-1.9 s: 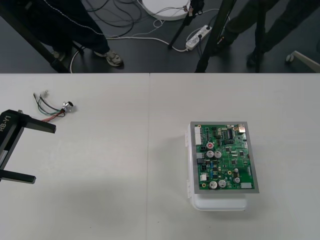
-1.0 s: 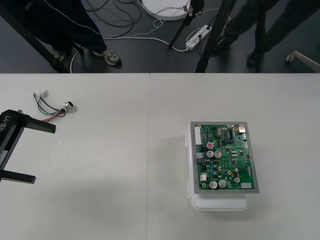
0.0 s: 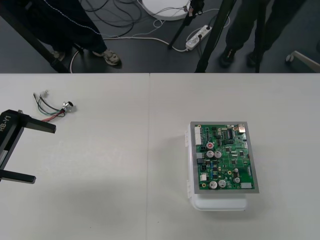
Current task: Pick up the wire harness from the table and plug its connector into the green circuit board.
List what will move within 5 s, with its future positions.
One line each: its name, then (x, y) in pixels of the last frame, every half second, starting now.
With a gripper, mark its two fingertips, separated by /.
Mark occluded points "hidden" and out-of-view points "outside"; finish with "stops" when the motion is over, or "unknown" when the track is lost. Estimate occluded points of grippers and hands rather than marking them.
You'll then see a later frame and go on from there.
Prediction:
robot's left gripper: (31, 179)/(51, 134) (31, 179)/(51, 134) (31, 179)/(51, 134) (32, 180)/(52, 136) (34, 172)/(53, 128) (26, 143)/(44, 102) (32, 129)/(50, 93) (25, 102)/(48, 82) (30, 100)/(50, 105) (36, 101)/(49, 112) (37, 101)/(47, 112)
robot's right gripper: outside outside outside outside outside outside outside (310, 188)/(307, 145) (298, 187)/(295, 144) (295, 178)/(288, 137) (292, 175)/(285, 135)

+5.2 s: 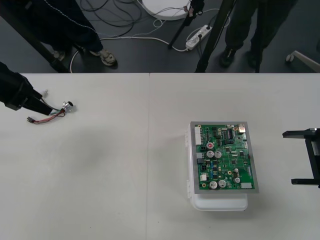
robot's left gripper: (38, 101)/(46, 113) (35, 96)/(42, 110) (41, 98)/(47, 111) (46, 101)/(54, 114) (52, 101)/(64, 111) (52, 96)/(66, 105) (54, 98)/(68, 111) (55, 99)/(70, 113) (55, 99)/(70, 113) (60, 99)/(75, 113) (60, 101)/(75, 116)
robot's right gripper: (291, 175)/(284, 135) (285, 179)/(276, 140) (284, 178)/(277, 139) (284, 174)/(279, 134) stops

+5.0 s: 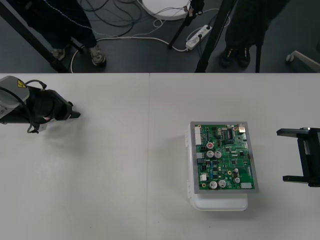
wire harness: (53, 109) (53, 109) (55, 108) (61, 106) (62, 104) (63, 106) (65, 110) (67, 115) (73, 129) (94, 141) (112, 143)
robot's left gripper: (60, 101)/(75, 116) (65, 106)/(71, 112) (66, 106)/(71, 112) (74, 105)/(79, 111) (76, 103)/(80, 110) (74, 104)/(78, 111) (77, 102)/(83, 105) (80, 97)/(88, 95) (78, 112)/(88, 106) (95, 120)/(103, 110) (109, 123)/(114, 110)

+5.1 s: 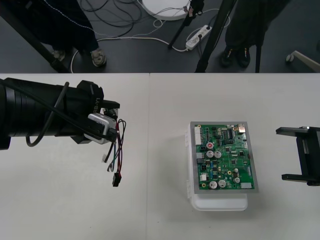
wire harness: (115, 143) (123, 139) (135, 135) (145, 131) (158, 129) (169, 126) (179, 123) (183, 123) (185, 124) stops
robot's left gripper: (111, 124)/(115, 110) (111, 123)/(113, 109) (122, 122)/(119, 108) (126, 118)/(121, 105) (138, 121)/(132, 109) (148, 121)/(140, 111) (155, 123)/(146, 115) (157, 124)/(148, 116) (161, 126)/(152, 118) stops
robot's right gripper: (282, 171)/(278, 131) (282, 171)/(277, 131) (282, 171)/(277, 131) (282, 171)/(277, 131) (281, 172)/(276, 131) (281, 172)/(275, 131) (282, 167)/(273, 123) (278, 167)/(266, 120) (251, 157)/(241, 113) (229, 147)/(225, 106) (219, 137)/(226, 105)

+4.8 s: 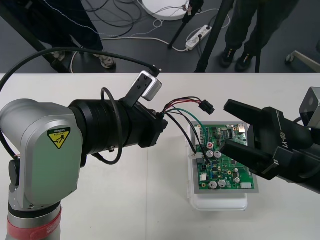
robot's right gripper: (223, 140)/(226, 104) (211, 129)/(225, 103) (198, 123)/(218, 101) (196, 121)/(219, 99) (196, 119)/(219, 97) (196, 118)/(220, 97) (196, 115)/(220, 95) (195, 110)/(220, 90) (197, 109)/(222, 89) (197, 105)/(222, 86) (194, 100)/(218, 82)

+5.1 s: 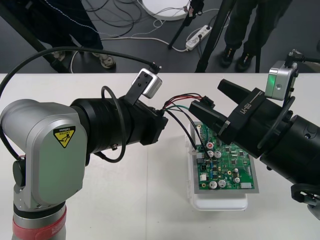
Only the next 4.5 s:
wire harness: (187, 120) (187, 120) (187, 120) (192, 116) (194, 113) (197, 116) (208, 128) (224, 138) (240, 148) (228, 142)
robot's left gripper: (162, 123)/(152, 115) (162, 123)/(152, 115) (162, 123)/(152, 115) (162, 123)/(152, 115) (170, 129)/(145, 110) (172, 130)/(147, 110) (167, 137)/(147, 112) (156, 148)/(144, 118) (157, 157)/(150, 119) (171, 169)/(170, 122)
robot's right gripper: (193, 102)/(217, 83) (188, 108)/(213, 88) (198, 100)/(203, 95) (199, 98)/(202, 95) (199, 98)/(202, 95) (204, 100)/(207, 97) (227, 110)/(229, 105) (254, 140)/(254, 134) (268, 143)/(268, 136) (255, 133)/(255, 126)

